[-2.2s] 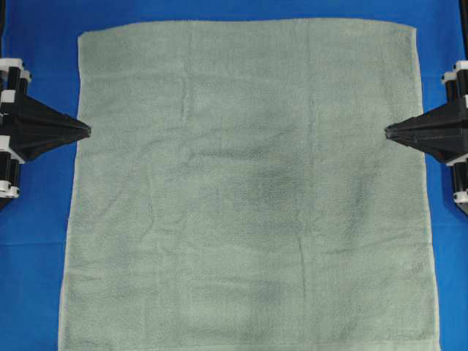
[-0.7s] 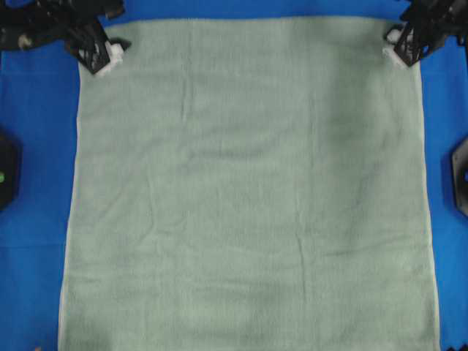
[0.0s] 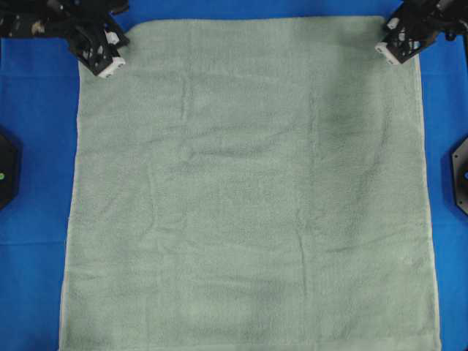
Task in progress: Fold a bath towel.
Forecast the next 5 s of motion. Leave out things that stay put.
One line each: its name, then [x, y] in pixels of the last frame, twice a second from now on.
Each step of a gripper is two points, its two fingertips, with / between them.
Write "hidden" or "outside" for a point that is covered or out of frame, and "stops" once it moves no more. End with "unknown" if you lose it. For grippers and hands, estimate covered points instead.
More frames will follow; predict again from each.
pale green bath towel: [249, 189] [250, 175] [251, 172] [251, 214] [249, 231] [247, 241] [247, 243] [247, 243] [247, 243] [247, 242] [244, 240]
robot's left gripper: [116, 39]/[120, 45] outside [93, 39]/[97, 46] [107, 190]/[109, 198] [103, 305]/[103, 314] [100, 323]/[100, 332] [102, 306]/outside [109, 204]/[108, 250] [119, 148]/[124, 188] [124, 146]/[127, 174] [110, 167]/[111, 177]
robot's right gripper: [388, 33]/[397, 22] outside [420, 39]/[431, 27] [408, 188]/[413, 174] [416, 310]/[417, 294] [403, 334]/[406, 317] [400, 343]/[410, 300] [390, 201]/[412, 164] [373, 179]/[392, 147] [367, 176]/[383, 148] [363, 166]/[373, 150]

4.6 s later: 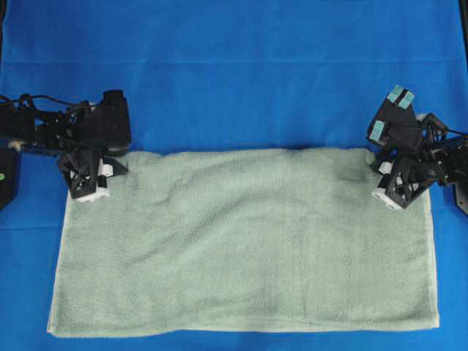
pale green bath towel: [246, 242] [244, 239] [233, 192] [253, 180] [272, 168] [276, 174] [273, 178] [246, 172] stops
robot's left gripper: [120, 153]/[122, 170] [109, 167]/[109, 177] [75, 147]/[75, 159] [99, 221]/[95, 235] [165, 287]/[160, 303] outside [140, 221]/[142, 231] [106, 185]/[110, 192] [91, 168]/[106, 203] [92, 159]/[96, 199] [93, 159]/[97, 199]
robot's right gripper: [368, 173]/[379, 153] [364, 161]/[374, 145] [406, 152]/[414, 130] [392, 54]/[409, 34] outside [454, 44]/outside [349, 14]/outside [289, 14]/outside [304, 19]/outside [340, 56]/[370, 30] [352, 62]/[368, 50]

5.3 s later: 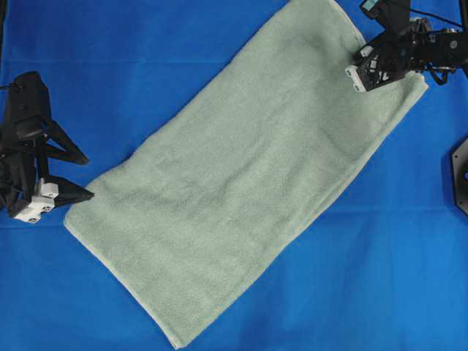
pale green bath towel: [247, 168] [228, 180] [213, 191] [211, 195] [211, 195] [211, 195] [211, 195] [211, 195] [211, 195] [213, 193] [238, 171]
robot's left gripper: [93, 160]/[97, 199] [94, 158]/[98, 198] [94, 158]/[98, 199] [95, 158]/[98, 199] [96, 157]/[98, 199] [100, 166]/[96, 211] [103, 221]/[75, 266] [146, 244]/[115, 279] [153, 253]/[133, 273] [148, 259]/[140, 267] [197, 176]/[189, 186]
robot's right gripper: [356, 67]/[370, 56] [318, 87]/[332, 73] [248, 154]/[261, 139] [231, 175]/[244, 160] [217, 189]/[243, 155] [289, 128]/[319, 95] [333, 108]/[362, 80] [334, 107]/[364, 80] [338, 107]/[368, 80] [338, 108]/[367, 80] [334, 125]/[361, 94]

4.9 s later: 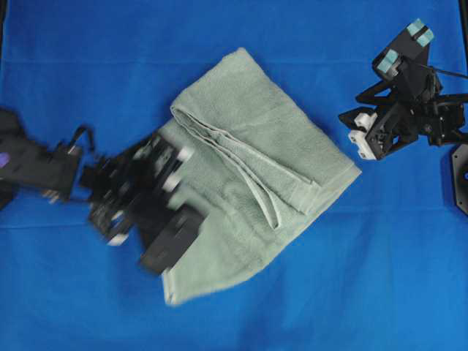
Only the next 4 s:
pale green bath towel: [235, 175] [257, 147] [258, 145] stops
robot's left gripper: [183, 194]/[175, 204] [275, 110]/[268, 119] [299, 96]/[287, 111] [304, 81]/[279, 116] [249, 75]/[232, 122] [168, 95]/[164, 154] [70, 95]/[65, 154] [39, 112]/[34, 162] unknown
robot's right gripper: [335, 123]/[362, 92] [334, 131]/[360, 100] [342, 129]/[369, 97] [344, 124]/[370, 91] [340, 122]/[364, 86] [340, 122]/[352, 69] [416, 118]/[425, 62] [420, 131]/[429, 82] unknown

